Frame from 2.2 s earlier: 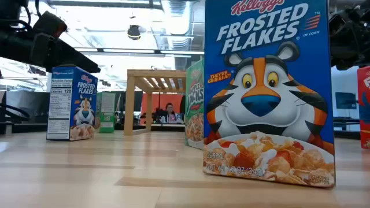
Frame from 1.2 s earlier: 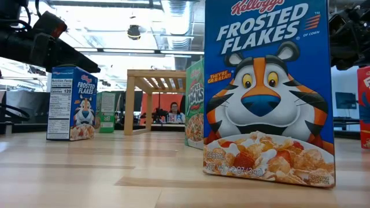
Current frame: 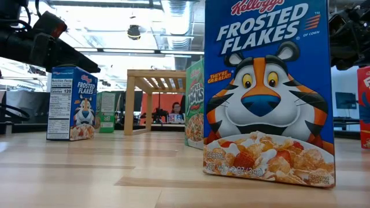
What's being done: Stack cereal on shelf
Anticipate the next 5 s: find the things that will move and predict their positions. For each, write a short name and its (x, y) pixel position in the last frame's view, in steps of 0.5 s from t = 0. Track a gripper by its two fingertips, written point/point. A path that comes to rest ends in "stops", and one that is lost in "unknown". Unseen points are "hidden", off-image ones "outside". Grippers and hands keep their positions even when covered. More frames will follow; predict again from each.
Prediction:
robot's left gripper: (100, 67)/(98, 67) (100, 67)/(98, 67) (100, 67)/(98, 67) (100, 66)/(98, 68) (100, 69)/(98, 66) (100, 71)/(97, 61) (98, 73)/(101, 62) (98, 69)/(102, 51) (102, 32)/(104, 8) (103, 38)/(114, 15) (88, 63)/(108, 45)

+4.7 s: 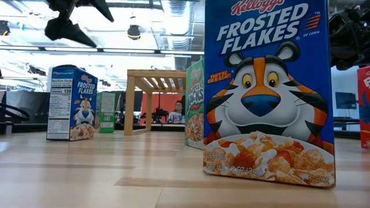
blue Frosted Flakes box: (72, 103) (72, 103) (72, 103) (71, 103) (71, 103) (72, 98) (74, 92) (99, 45) (132, 31) (151, 42) (159, 54)
robot's left gripper: (99, 47)/(114, 25) (87, 67)/(108, 51) (82, 82)/(105, 71) (78, 93)/(99, 88) (81, 93)/(95, 90) (83, 92)/(94, 90) (91, 80)/(99, 77) (116, 33)/(119, 30) (140, 18)/(142, 21) (157, 29)/(157, 32) (161, 43)/(161, 46)

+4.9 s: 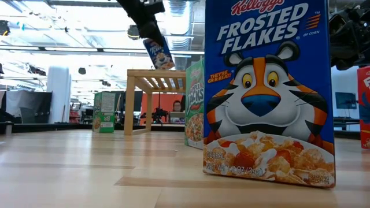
blue Frosted Flakes box: (159, 54) (157, 56) (155, 58) (156, 60) (157, 62) stops
robot's left gripper: (161, 42)/(162, 46) (158, 47)/(159, 50) (158, 49)/(157, 51) (159, 48)/(158, 51) (161, 46)/(160, 50) (162, 44)/(162, 48) (159, 28)/(161, 32) (169, 19)/(170, 17) (166, 16)/(169, 10) (160, 29)/(163, 23) (151, 26)/(153, 19)

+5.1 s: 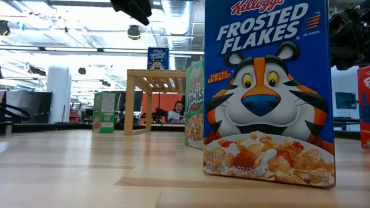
robot's left gripper: (148, 24)/(150, 19) (131, 32)/(132, 31) (127, 37)/(130, 40) (132, 43)/(137, 45) (131, 46)/(137, 47) (139, 45)/(144, 46) (142, 46)/(143, 46) (142, 47)/(145, 45) (145, 45)/(149, 43) stops
robot's right gripper: (295, 61)/(282, 73) (295, 62)/(281, 72) (295, 61)/(281, 73) (298, 59)/(279, 74) (298, 59)/(279, 74) (295, 38)/(280, 70) (292, 32)/(279, 67) (295, 13)/(279, 48) (292, 5)/(291, 26) (292, 46)/(304, 54) (288, 69)/(301, 75)

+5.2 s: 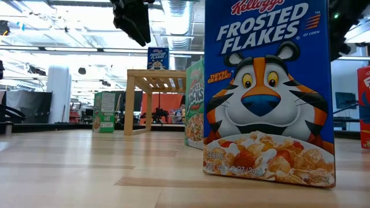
robot's right gripper: (289, 76)/(303, 81) (290, 93)/(304, 94) (292, 107)/(303, 105) (295, 108)/(304, 107) (297, 108)/(304, 107) (293, 89)/(301, 89) (280, 55)/(287, 55) (252, 30)/(256, 27) (247, 49)/(248, 46) (247, 56)/(246, 53) (247, 60)/(246, 57)

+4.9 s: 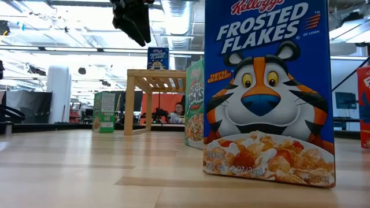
robot's right gripper: (247, 60)/(246, 58) (248, 59)/(247, 57) (247, 52)/(246, 51) (249, 57)/(247, 56) (248, 59)/(247, 57) (246, 58)/(244, 56) (245, 58)/(244, 56) (243, 58)/(242, 56) (242, 57)/(242, 55) (240, 50)/(240, 48) (247, 39)/(250, 38)

